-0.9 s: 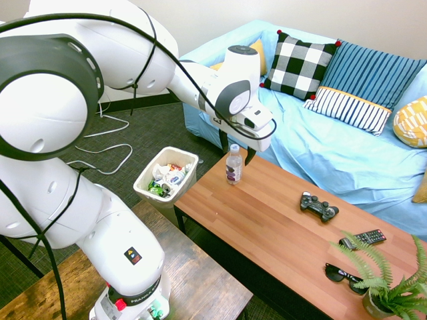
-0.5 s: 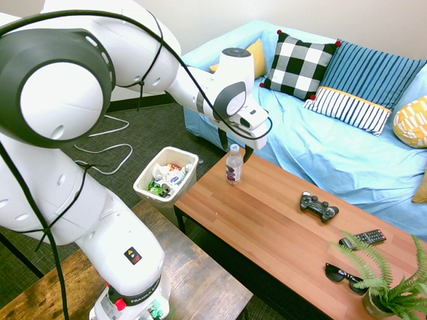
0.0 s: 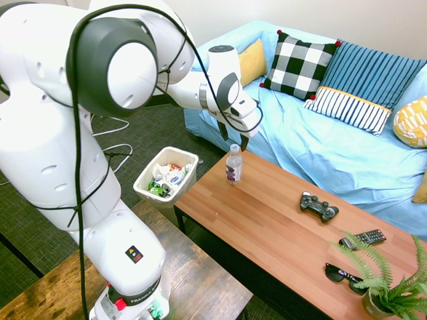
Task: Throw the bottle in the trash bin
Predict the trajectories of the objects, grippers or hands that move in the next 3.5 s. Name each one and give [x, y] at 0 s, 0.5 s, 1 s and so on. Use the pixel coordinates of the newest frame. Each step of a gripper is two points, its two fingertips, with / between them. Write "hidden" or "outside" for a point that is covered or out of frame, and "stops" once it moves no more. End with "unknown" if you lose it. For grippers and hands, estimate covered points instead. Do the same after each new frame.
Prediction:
clear plastic bottle: [234, 165] [234, 165] [234, 165] [234, 165] [235, 167] [234, 161] [196, 144] [175, 143]
robot gripper: [225, 141]/[242, 151] [227, 146]/[242, 157] [229, 150]/[244, 160] [230, 152]/[242, 160] [232, 154]/[239, 159] [229, 148]/[236, 152] [188, 132]/[196, 135] [166, 131]/[174, 134]

